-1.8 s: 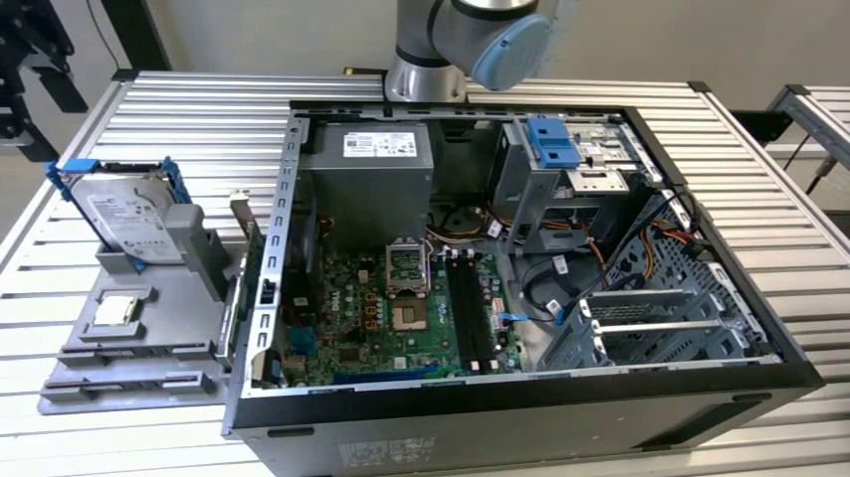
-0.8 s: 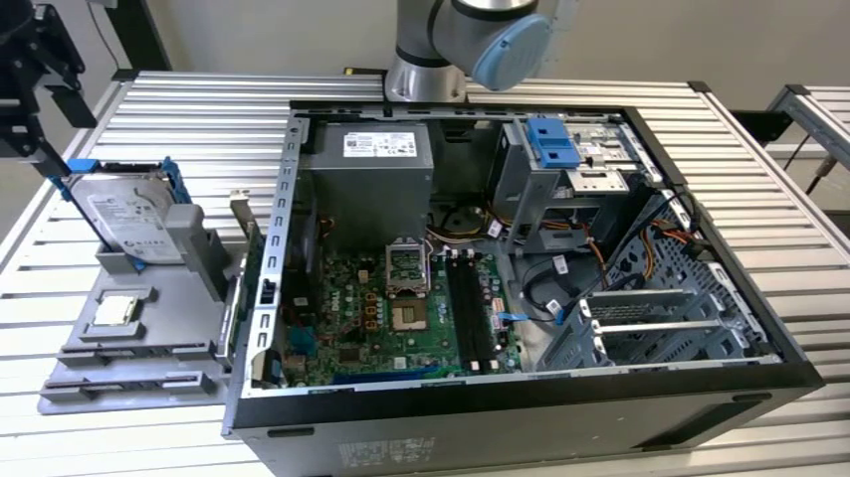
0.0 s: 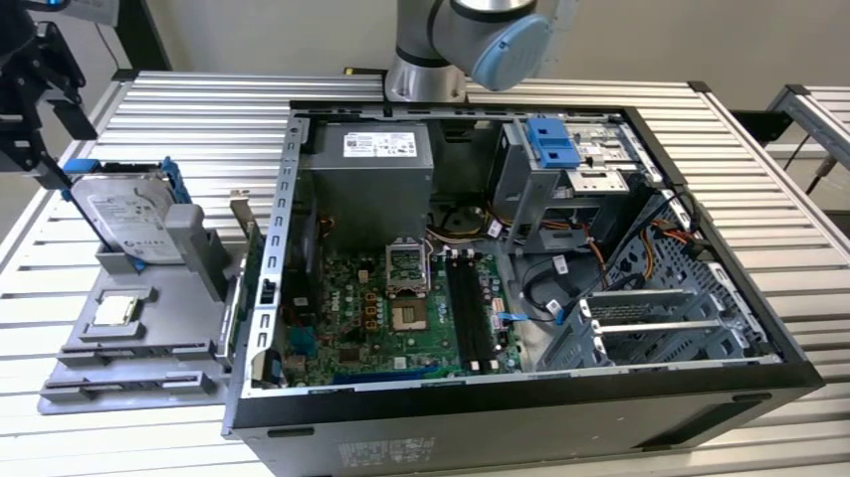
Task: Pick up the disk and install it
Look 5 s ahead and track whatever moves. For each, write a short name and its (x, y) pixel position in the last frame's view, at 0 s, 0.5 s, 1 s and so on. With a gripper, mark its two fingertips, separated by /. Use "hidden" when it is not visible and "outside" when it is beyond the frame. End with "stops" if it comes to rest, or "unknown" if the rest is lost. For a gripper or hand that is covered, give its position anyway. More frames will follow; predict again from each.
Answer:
gripper: (81, 126)/(44, 189) (84, 133)/(49, 196) (88, 141)/(54, 203) (92, 148)/(60, 210) (96, 154)/(66, 216) (99, 159)/(69, 221) stops

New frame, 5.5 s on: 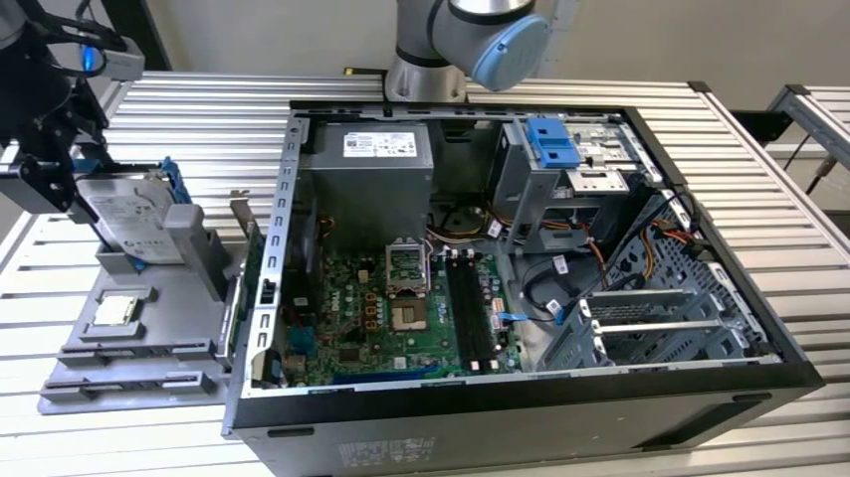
gripper: (104, 164)/(76, 226) (105, 166)/(78, 228) (106, 167)/(79, 229) (106, 168)/(79, 229) (108, 169)/(81, 231) (108, 171)/(82, 232) (109, 171)/(82, 232) (109, 172)/(82, 233) (109, 172)/(82, 233) (103, 209)/(103, 209) (103, 209)/(103, 209)

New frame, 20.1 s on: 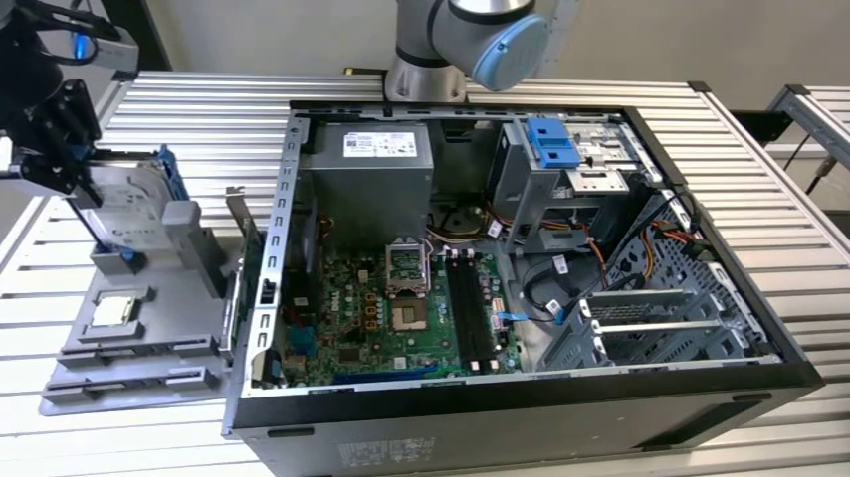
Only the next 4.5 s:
hard disk in blue caddy: (124, 200) (122, 194) (120, 188) (118, 181) (117, 177) (116, 176) (116, 175) (115, 172) (113, 167) (110, 157)
gripper: (91, 198)/(91, 198) (89, 193)/(89, 193) (84, 184)/(84, 184) (77, 176)/(77, 176) (73, 169)/(73, 169) (72, 168)/(72, 168) (72, 168)/(72, 168) (71, 165)/(71, 165) (69, 160)/(69, 160) (64, 152)/(64, 152)

